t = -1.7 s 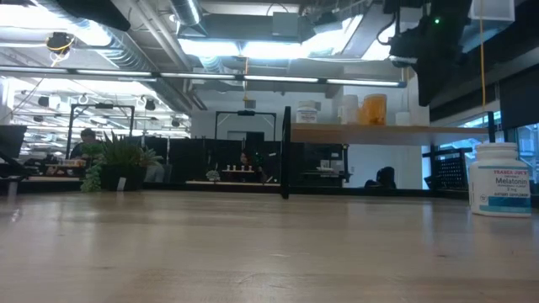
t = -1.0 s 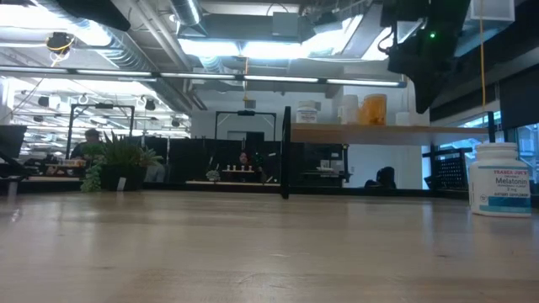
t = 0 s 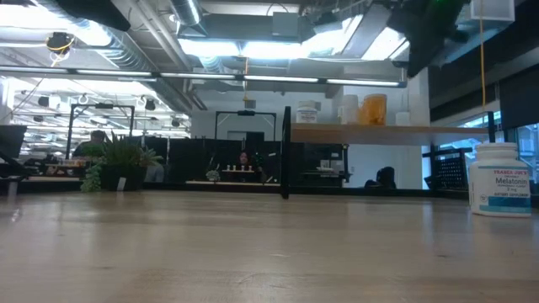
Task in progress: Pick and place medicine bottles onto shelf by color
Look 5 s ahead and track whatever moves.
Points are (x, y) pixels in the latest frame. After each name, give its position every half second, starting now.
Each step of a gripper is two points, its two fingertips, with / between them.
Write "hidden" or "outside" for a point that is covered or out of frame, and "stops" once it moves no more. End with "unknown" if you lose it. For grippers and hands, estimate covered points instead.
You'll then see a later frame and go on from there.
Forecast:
robot's right gripper: (408, 72)/(408, 72) (444, 75)/(444, 75) (433, 89)/(433, 89) (433, 101)/(433, 101) (425, 103)/(425, 103) (420, 98)/(420, 97) (414, 29)/(414, 29) outside outside (509, 0)/(477, 19) (535, 96)/(496, 101)

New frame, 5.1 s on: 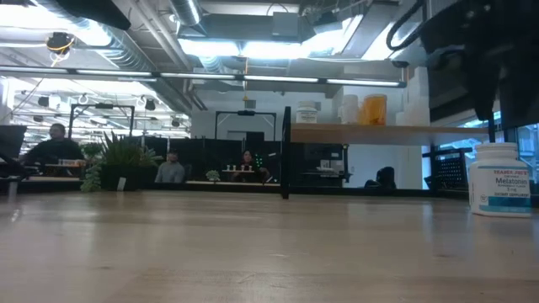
white bottle with teal label: (499, 181) (499, 181) (499, 181) (499, 181) (499, 181) (499, 181) (499, 181) (498, 181) (493, 180) (463, 152) (406, 92)
robot's right gripper: (525, 107)/(490, 110) (502, 113)/(474, 116) (505, 112)/(476, 117) (490, 112)/(467, 117) (501, 114)/(468, 118) (509, 113)/(473, 116) (514, 134)/(480, 133) (518, 160)/(482, 155) (508, 166)/(482, 162) (469, 147)/(453, 148) (400, 69)/(395, 78)

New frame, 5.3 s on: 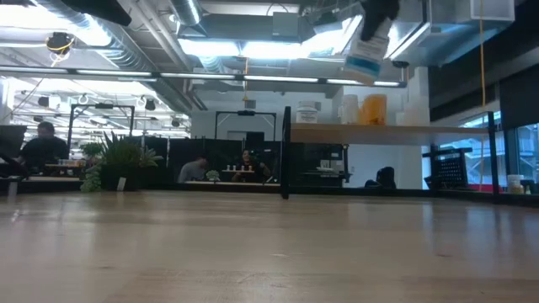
white bottle with teal label: (369, 51) (316, 45) (309, 72) (310, 88) (310, 89) (310, 92) (311, 103) (311, 103) stops
robot's left gripper: (129, 22)/outside (129, 22)/outside (129, 22)/outside (129, 22)/outside (130, 22)/outside (143, 26)/(128, 8) (146, 25)/(133, 7) stops
robot's right gripper: (366, 33)/(364, 43) (313, 29)/(314, 37) (308, 69)/(310, 71) (305, 75)/(307, 78) (305, 76)/(307, 78) (305, 79)/(306, 81) (306, 93)/(307, 94) (306, 92)/(307, 94) (304, 81)/(304, 81) (313, 62)/(311, 64) (316, 78)/(315, 78)

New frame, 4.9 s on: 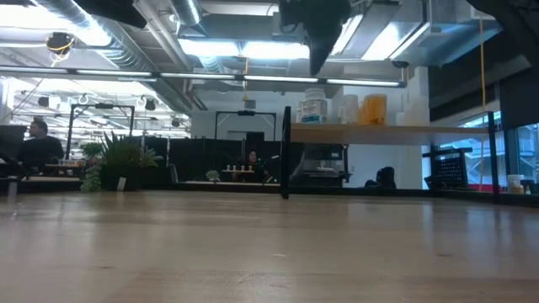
robot's left gripper: (145, 25)/(132, 6) (145, 25)/(132, 7) (145, 25)/(132, 7) (143, 26)/(129, 7) (143, 26)/(128, 6) (143, 27)/(128, 8) (141, 32)/(126, 15) outside outside outside outside
robot's right gripper: (312, 68)/(312, 69) (324, 104)/(324, 104) (322, 107)/(322, 107) (321, 107)/(321, 107) (320, 103)/(320, 103) (326, 72)/(326, 72) (354, 10)/(354, 10) outside outside outside outside

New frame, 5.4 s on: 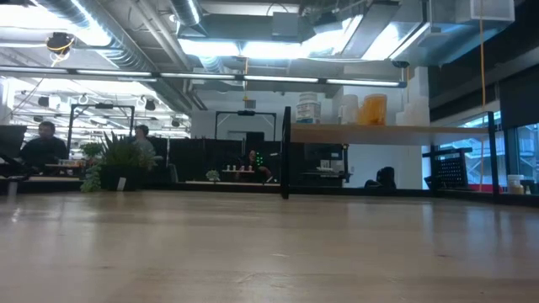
robot's right gripper: outside outside outside outside outside outside outside outside outside outside outside/(368, 14)

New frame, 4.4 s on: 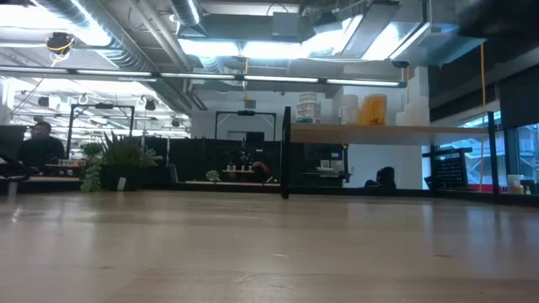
white bottle with teal label: hidden (401, 32) (335, 25) (319, 56) (314, 79) (312, 89) (311, 94) (312, 98) (311, 100) stops
robot's left gripper: outside outside outside outside outside (200, 11)/outside stops
robot's right gripper: outside outside/(378, 16) outside/(328, 8) (312, 38)/(310, 48) (317, 73)/(318, 78) (309, 74)/(310, 80) (310, 80)/(311, 85) (311, 88)/(312, 92) (311, 89)/(313, 93) (307, 88)/(309, 92) (307, 93)/(308, 97)

